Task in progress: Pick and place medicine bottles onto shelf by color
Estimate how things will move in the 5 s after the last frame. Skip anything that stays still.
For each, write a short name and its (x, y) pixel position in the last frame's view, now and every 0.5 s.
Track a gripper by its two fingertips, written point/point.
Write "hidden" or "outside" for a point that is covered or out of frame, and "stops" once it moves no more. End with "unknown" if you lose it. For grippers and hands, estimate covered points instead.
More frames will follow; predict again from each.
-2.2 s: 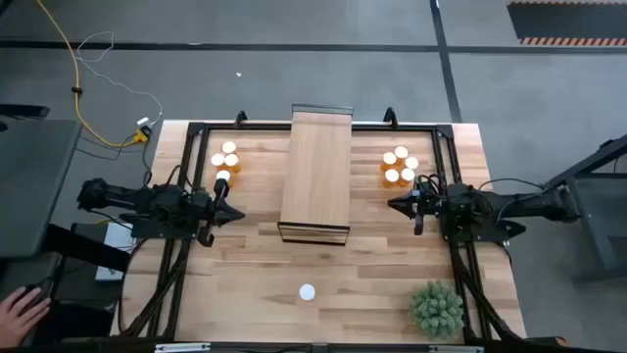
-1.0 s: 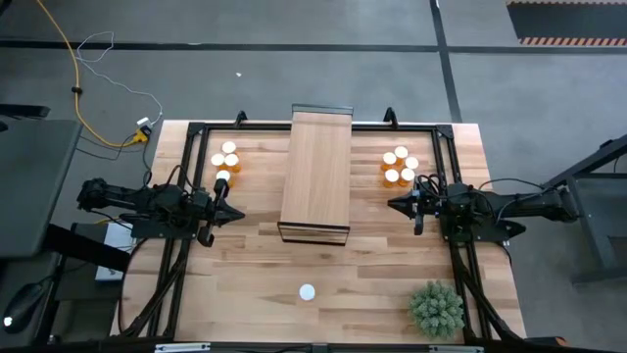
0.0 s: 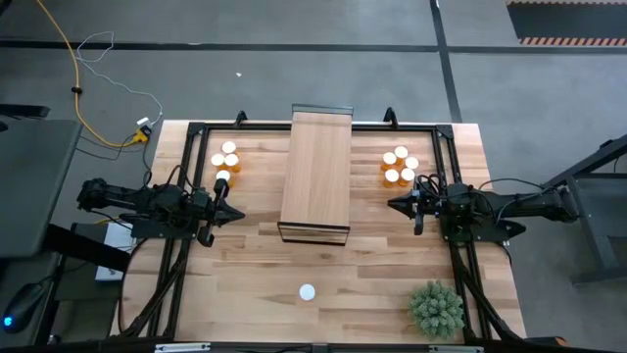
robot's left gripper: (245, 217)/(245, 217) (245, 217)/(245, 217) (245, 217)/(245, 217) (245, 217)/(245, 217) (245, 217)/(245, 217) (245, 217)/(245, 217) (240, 208)/(240, 208) (243, 185)/(243, 185) (240, 166)/(244, 171) (228, 168)/(240, 178) (220, 171)/(233, 181)

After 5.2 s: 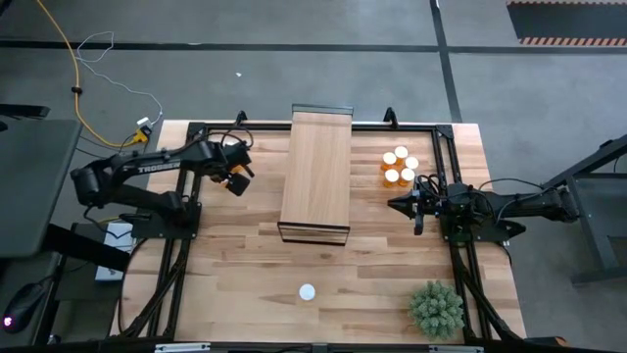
orange pill bottle with white cap: (224, 179) (224, 179) (224, 179) (224, 179) hidden hidden hidden hidden hidden (302, 129) (302, 129)
robot's left gripper: (218, 172)/(232, 181) (219, 172)/(232, 181) (220, 174)/(233, 184) (222, 176)/(231, 183) (234, 182)/(242, 189) (255, 139)/(264, 147) (291, 123)/(300, 132) (297, 130)/(304, 139) (299, 127)/(307, 137) (297, 119)/(307, 131) (296, 98)/(306, 113)

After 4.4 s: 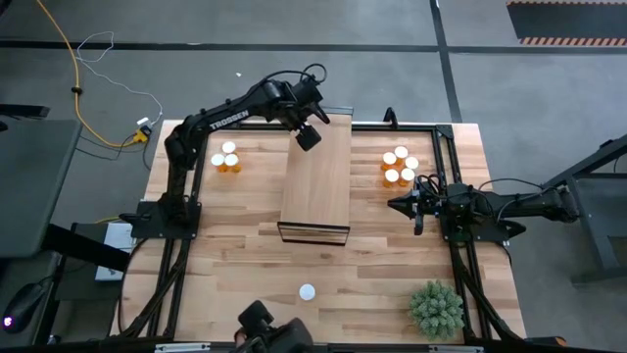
robot's left gripper: (297, 122)/(306, 134) (295, 97)/(306, 111) (284, 135)/(291, 152) (259, 167)/(260, 186) (256, 172)/(257, 192) stops
robot's right gripper: (387, 204)/(387, 202) (387, 204)/(387, 202) (387, 204)/(387, 202) (387, 204)/(387, 202) (396, 183)/(396, 181) (383, 170)/(386, 164) (379, 178)/(394, 168) (382, 181)/(397, 170) (382, 184)/(397, 173) stops

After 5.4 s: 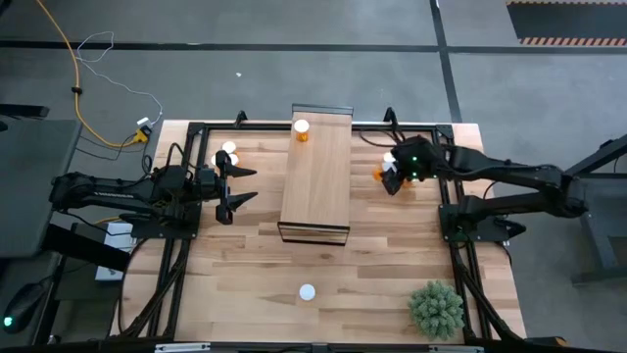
orange pill bottle with white cap: (384, 172) (353, 147) (327, 128) (321, 130) (320, 131) (321, 131) stops
robot's right gripper: (380, 174)/(387, 167) (349, 143)/(358, 134) (322, 134)/(331, 126) (321, 136)/(329, 127) (316, 136)/(325, 127) (320, 136)/(328, 126) (320, 139)/(328, 129) (316, 137)/(329, 122) (315, 138)/(327, 119) (332, 142)/(345, 124) (332, 165)/(338, 147)

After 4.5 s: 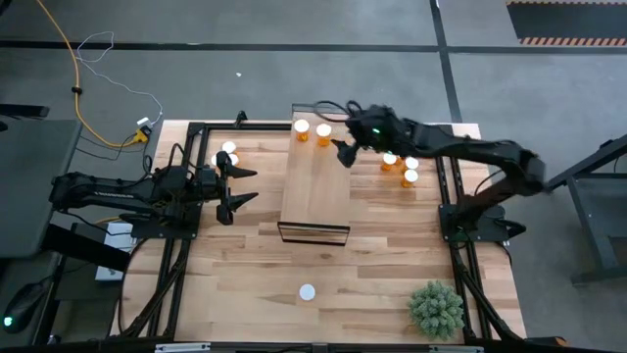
orange pill bottle with white cap: (233, 163) (233, 163) (233, 163) (233, 163) hidden hidden hidden hidden (253, 155) (275, 151) (303, 156)
orange pill bottle with white cap: (219, 163) (219, 163) (219, 163) hidden hidden hidden hidden (210, 190) (211, 182) stops
robot's left gripper: (257, 173)/(259, 192) (257, 172)/(258, 191) (250, 158)/(258, 171) (226, 151)/(241, 157) (228, 157)/(243, 163) (234, 160)/(248, 166) (237, 161)/(247, 166) (240, 157)/(250, 162) (246, 147)/(255, 153) (275, 145)/(283, 155) (303, 150)/(309, 160)
robot's right gripper: (332, 142)/(345, 124) (332, 165)/(338, 147) (330, 181)/(336, 162) (331, 175)/(339, 157) stops

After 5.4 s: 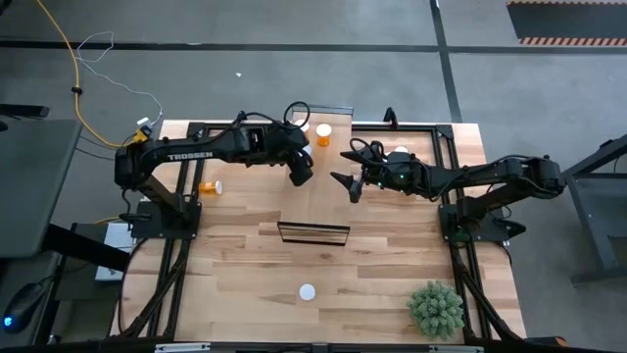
robot's left gripper: (301, 147)/(308, 158) (300, 146)/(308, 159) (299, 140)/(306, 155) (310, 150)/(310, 150) (311, 147)/(311, 147) (309, 149)/(309, 149) (311, 148)/(311, 148) (309, 146)/(309, 146) stops

